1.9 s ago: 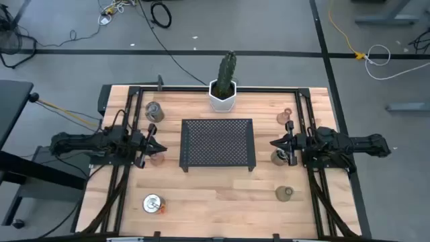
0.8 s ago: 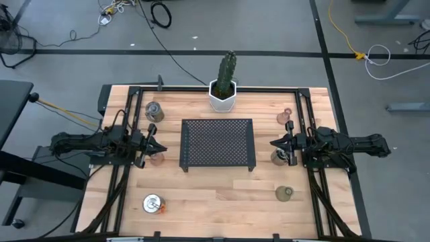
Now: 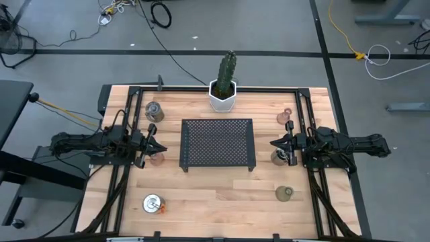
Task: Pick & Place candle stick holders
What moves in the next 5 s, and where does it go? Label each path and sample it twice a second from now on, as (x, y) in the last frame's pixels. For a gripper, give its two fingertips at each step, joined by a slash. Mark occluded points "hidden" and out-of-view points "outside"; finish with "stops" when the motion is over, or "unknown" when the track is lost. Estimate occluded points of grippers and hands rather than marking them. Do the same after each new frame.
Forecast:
robot's right gripper: (270, 143)/(270, 143) (270, 143)/(270, 143) (270, 143)/(270, 143) (270, 143)/(270, 143) (270, 143)/(270, 143) (270, 143)/(270, 143) (270, 143)/(270, 143) (271, 136)/(271, 136) (274, 132)/(274, 132) (286, 121)/(286, 121) (286, 118)/(286, 118)

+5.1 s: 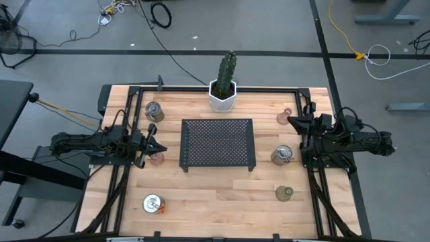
robot's right gripper: (286, 118)/(286, 118) (286, 118)/(286, 118) (286, 118)/(286, 118) (286, 118)/(286, 118) (284, 120)/(284, 120) (279, 117)/(279, 117) (280, 110)/(280, 110) (284, 103)/(285, 102) (287, 102)/(287, 101) (288, 112)/(292, 108) (290, 114)/(298, 109)

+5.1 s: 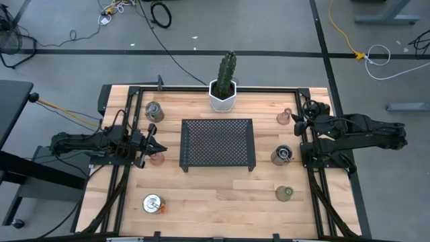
robot's right gripper: (290, 115)/(299, 109) (286, 115)/(295, 109) (286, 113)/(295, 107) (284, 112)/(292, 108) (283, 110)/(292, 108) (280, 113)/(293, 111) (280, 116)/(293, 113) (279, 115)/(292, 113) (281, 115)/(290, 113) stops

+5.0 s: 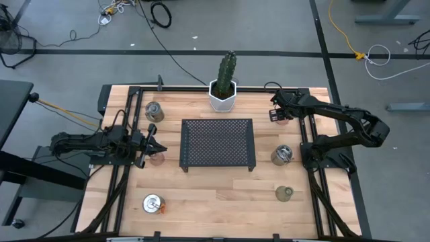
pink glass candlestick holder: (284, 117) (280, 113) (279, 111) (270, 108) (261, 106) (252, 103) (238, 116) (232, 120) (226, 120) (222, 121) (220, 125)
robot's right gripper: (282, 115)/(288, 113) (282, 113)/(288, 112) (280, 112)/(286, 109) (273, 99)/(279, 96) (264, 97)/(269, 92) (253, 102)/(257, 96) (239, 113)/(242, 106) (235, 121)/(236, 113) (226, 118)/(226, 110) (223, 120)/(224, 112) (222, 125)/(223, 118)

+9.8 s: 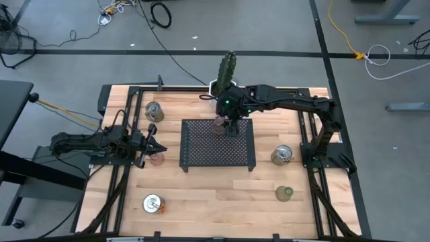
robot's right gripper: (222, 126)/(223, 114) (226, 127)/(227, 115) (229, 129)/(230, 117) (238, 132)/(240, 120) (254, 136)/(257, 123) (268, 143)/(269, 128) (272, 153)/(272, 137) (282, 164)/(280, 148) (287, 164)/(284, 147) (287, 163)/(286, 146) (289, 163)/(288, 145)

